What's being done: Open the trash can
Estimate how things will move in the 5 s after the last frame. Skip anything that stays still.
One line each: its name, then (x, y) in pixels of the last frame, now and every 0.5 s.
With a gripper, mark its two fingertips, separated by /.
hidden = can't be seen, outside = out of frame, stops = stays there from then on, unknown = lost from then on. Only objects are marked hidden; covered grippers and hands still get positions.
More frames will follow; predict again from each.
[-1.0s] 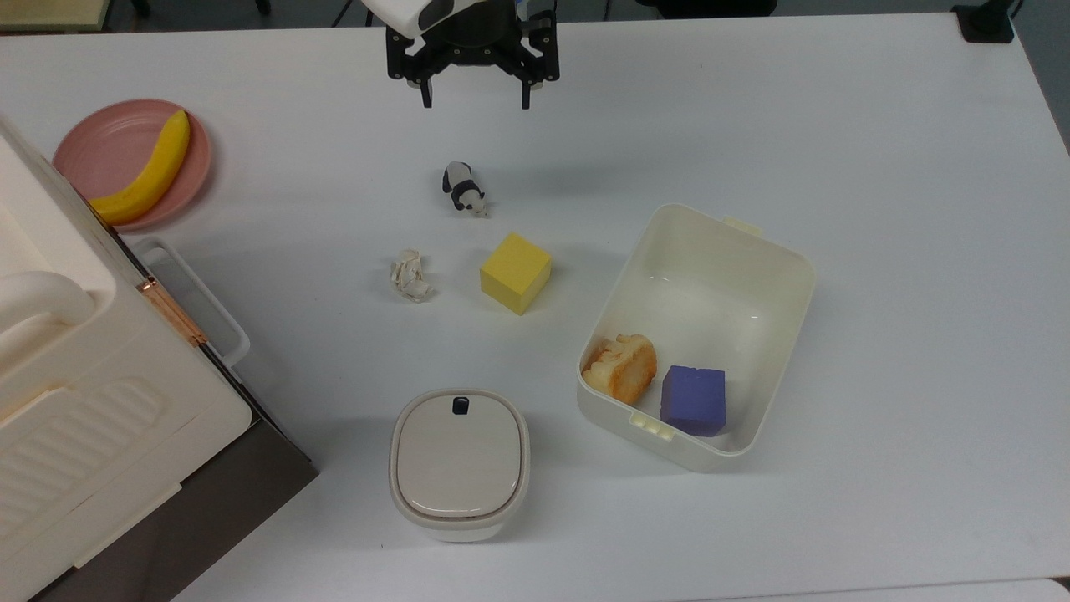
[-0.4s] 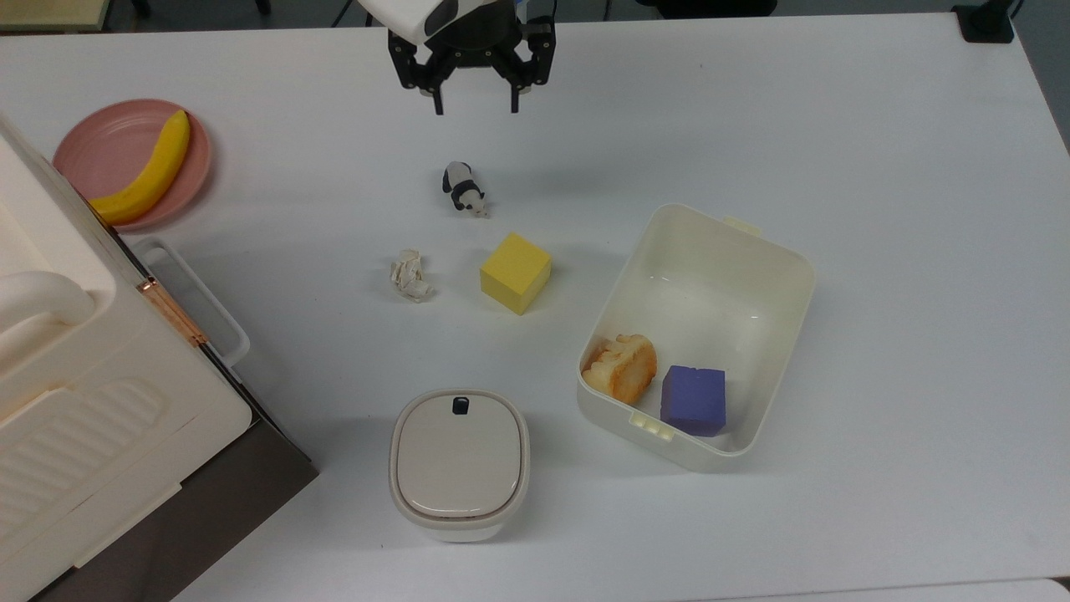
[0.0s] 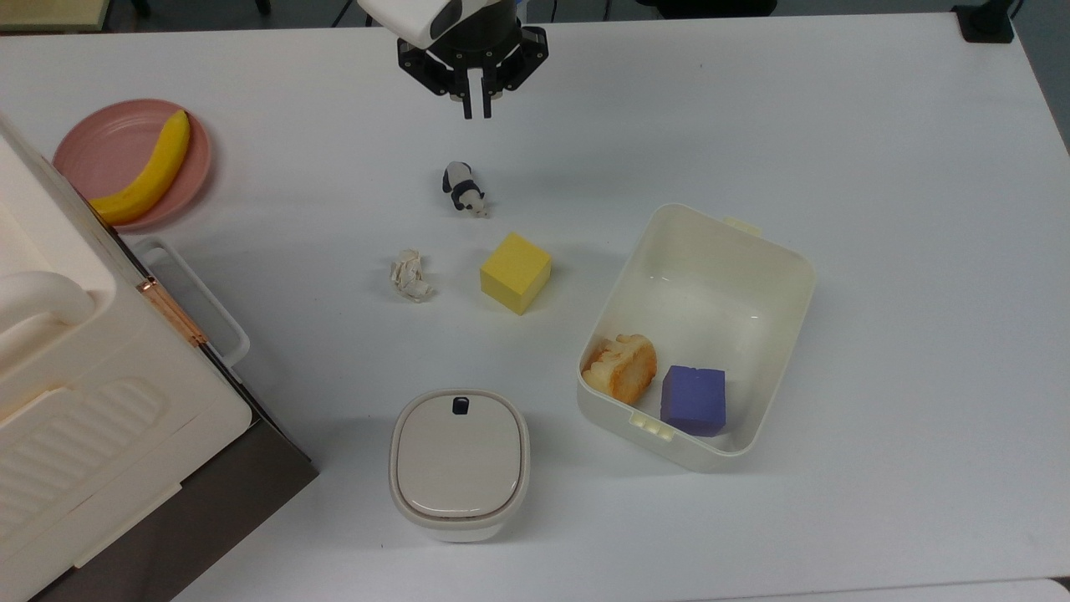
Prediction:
gripper: (469, 113)/(488, 112) (479, 176)/(488, 175) (463, 281)/(472, 281) (422, 377)/(432, 377) (415, 418)/(424, 418) (427, 418)/(436, 419) (448, 419)/(457, 420) (458, 422)/(467, 423) (464, 404)/(474, 405) (438, 251)/(488, 257) (424, 126)/(513, 134)

